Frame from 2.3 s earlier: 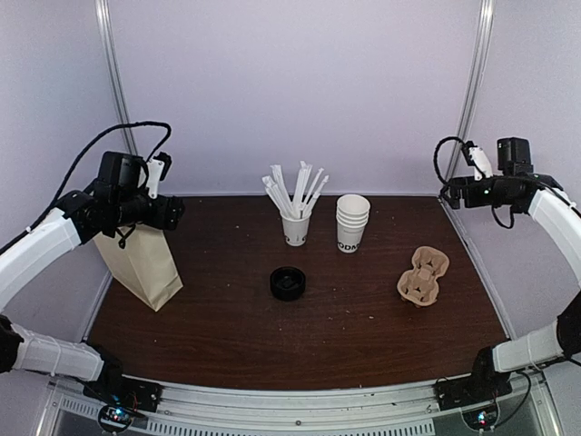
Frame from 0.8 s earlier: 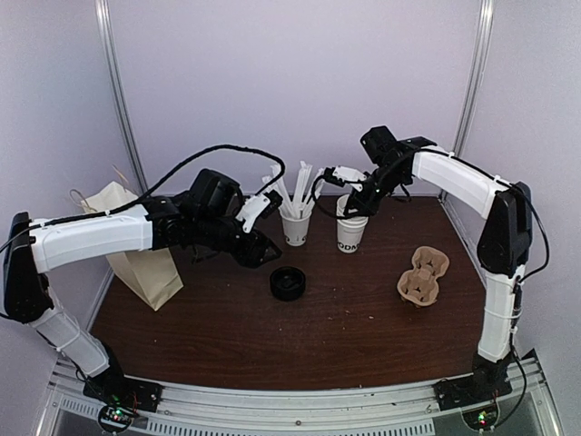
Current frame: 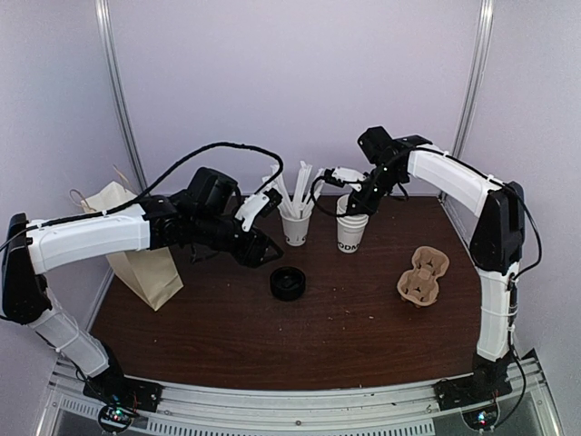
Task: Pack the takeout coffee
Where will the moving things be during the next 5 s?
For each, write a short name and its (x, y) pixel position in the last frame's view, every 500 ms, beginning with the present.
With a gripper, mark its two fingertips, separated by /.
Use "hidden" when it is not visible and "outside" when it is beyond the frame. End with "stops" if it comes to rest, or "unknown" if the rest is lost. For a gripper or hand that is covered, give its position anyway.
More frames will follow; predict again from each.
white paper cup: (352, 216) (355, 216) (368, 214) (360, 229) (345, 243) (344, 248) (344, 245) (345, 234) (337, 246) (311, 303) (304, 308)
stack of white paper cups: (351, 226) (353, 226) (365, 226) (356, 242) (341, 259) (340, 264) (339, 269) stops
robot's left gripper: (269, 243)/(282, 254) (269, 243)/(282, 254) (265, 239)/(285, 253) (273, 261)/(294, 253) (312, 257)/(328, 244) (318, 259)/(333, 245) (315, 277)/(330, 262) (312, 274)/(329, 261) (279, 232)/(303, 231) (195, 200)/(222, 207) (194, 207)/(219, 217)
robot's right gripper: (349, 214)/(350, 211) (350, 217)/(351, 216) (363, 207)/(363, 207) (363, 228)/(363, 228) (344, 246)/(344, 246) (343, 250)/(343, 250) (345, 249)/(345, 249) (345, 228)/(345, 228) (349, 243)/(349, 243) (308, 304)/(308, 304) (307, 309)/(304, 298)

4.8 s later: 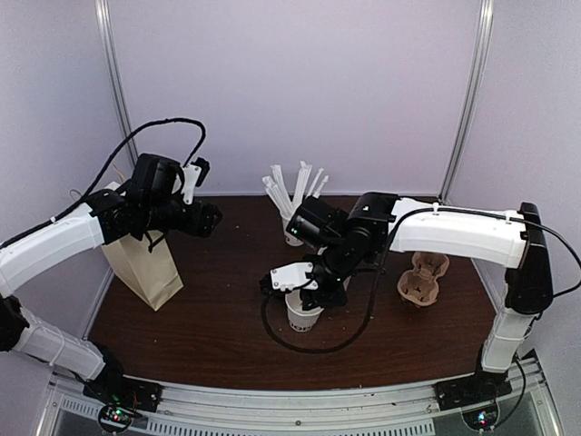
stack of white paper cups: (337, 272) (337, 272) (337, 272) (337, 272) (337, 272) (337, 272) (350, 251) (371, 227) (381, 222) stops
robot's left gripper: (194, 207)/(220, 217) (198, 207)/(222, 217) (200, 210)/(222, 221) (201, 211)/(223, 221) (201, 211)/(223, 221) (201, 212)/(223, 222) (201, 212)/(223, 223) (201, 212)/(223, 223) (204, 216)/(226, 226) (235, 236)/(249, 244) (242, 254)/(257, 262)
robot's right gripper: (305, 310)/(303, 301) (324, 239)/(325, 234) (346, 238)/(348, 232) (342, 254)/(342, 254) (343, 246)/(347, 239) (345, 249)/(348, 244) (351, 239)/(351, 239) (390, 203)/(390, 203) (393, 204)/(402, 202) (399, 201)/(406, 196) (330, 297)/(327, 283)

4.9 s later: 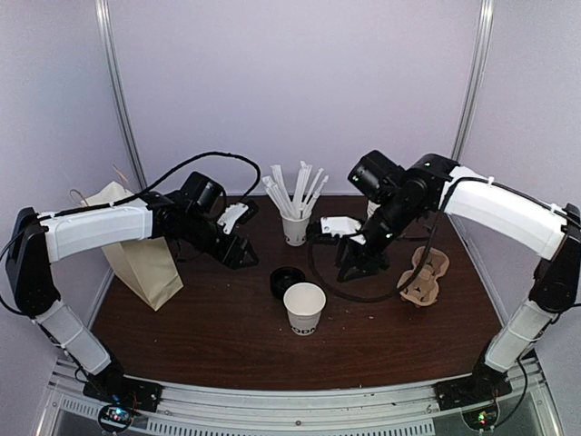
white paper cup: (304, 308) (304, 308) (304, 308) (308, 309) (317, 317) stops
black cup lid: (288, 280) (288, 280) (288, 280) (288, 280) (288, 280) (288, 280) (288, 280) (288, 280) (287, 280) (283, 276) (274, 260)
robot's left gripper: (243, 254)/(257, 262) (238, 251)/(254, 261) (233, 253)/(250, 262) (232, 252)/(249, 262) (241, 251)/(253, 257) (260, 268)/(272, 270) (266, 273)/(278, 274) (272, 273)/(278, 273) (273, 276)/(279, 277) (270, 275)/(273, 276) (260, 260)/(262, 261)
robot's right gripper: (340, 279)/(338, 265) (319, 315)/(313, 301) (317, 318)/(312, 308) (315, 315)/(314, 315) (333, 325)/(327, 312) (400, 261)/(402, 246) (397, 285)/(399, 273) (392, 289)/(394, 275) stops

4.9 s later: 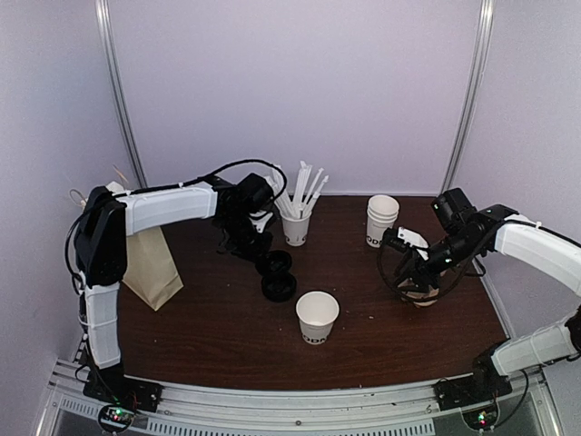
black cup lid: (273, 263) (280, 233) (291, 192) (291, 178) (292, 174) (292, 176) (293, 184) (307, 207) (322, 260) (321, 293) (320, 300)
robot's left gripper: (261, 262)/(263, 263) (271, 232)/(273, 233) (285, 191)/(287, 191) (289, 178)/(290, 178) (292, 173)/(293, 173) (293, 176)/(294, 176) (293, 183)/(296, 181) (264, 203)/(275, 205) (240, 217)/(253, 222) (236, 226)/(249, 230) (231, 228)/(245, 233)
robot's right gripper: (392, 289)/(394, 276) (368, 254)/(370, 241) (322, 186)/(322, 186) (297, 172)/(293, 181) (299, 159)/(291, 171) (298, 165)/(291, 175) (295, 178)/(291, 186) (310, 205)/(312, 200) (324, 276)/(324, 252) (323, 303)/(319, 277) (320, 310)/(316, 284)

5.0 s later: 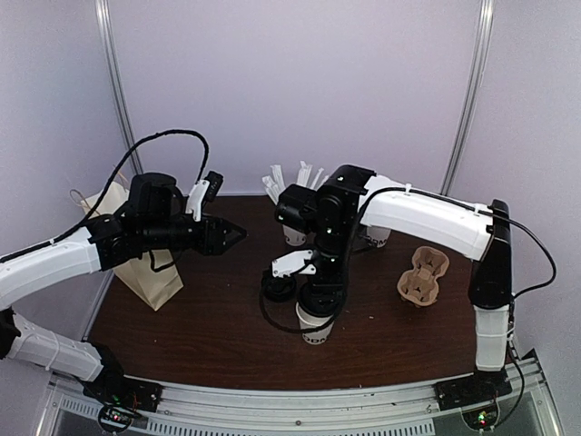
robot's left gripper: (231, 228)/(245, 233) (231, 230)/(245, 235) (231, 232)/(245, 237) (232, 234)/(246, 238) (235, 235)/(249, 239) (243, 245)/(255, 248) (271, 287)/(282, 288) (282, 298)/(294, 296) (290, 298)/(302, 296) (289, 301)/(300, 299) (286, 303)/(296, 302)
robot's right gripper: (320, 310)/(316, 284) (321, 316)/(316, 290) (319, 318)/(314, 292) (319, 321)/(314, 292) (320, 322)/(314, 289) (325, 311)/(319, 274) (365, 280)/(371, 259) (343, 305)/(348, 289) (333, 312)/(337, 297) (329, 313)/(333, 300) (324, 313)/(328, 301)

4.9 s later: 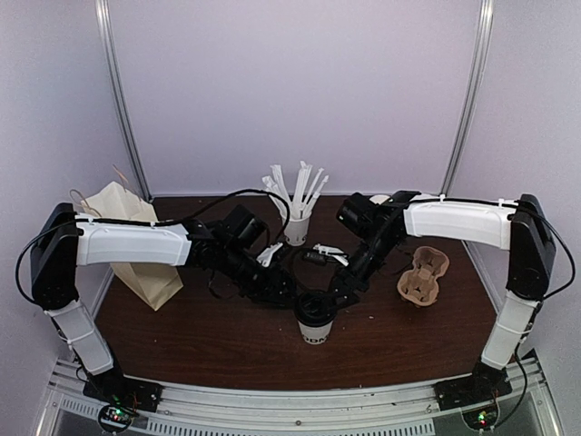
robot's left gripper: (287, 303)/(297, 301) (288, 303)/(298, 302) (290, 302)/(299, 301) (290, 302)/(299, 302) (290, 302)/(299, 302) (291, 303)/(300, 303) (294, 305)/(301, 304) (300, 281)/(308, 283) (293, 280)/(304, 283) (300, 286)/(311, 289) (303, 294)/(313, 295)
robot's right gripper: (325, 313)/(329, 300) (325, 313)/(330, 301) (336, 304)/(341, 297) (335, 308)/(339, 305) (336, 314)/(339, 313) (337, 317)/(339, 319) (336, 317)/(339, 320) (338, 308)/(343, 307) (342, 302)/(346, 300) (341, 318)/(344, 309) (332, 318)/(336, 311)

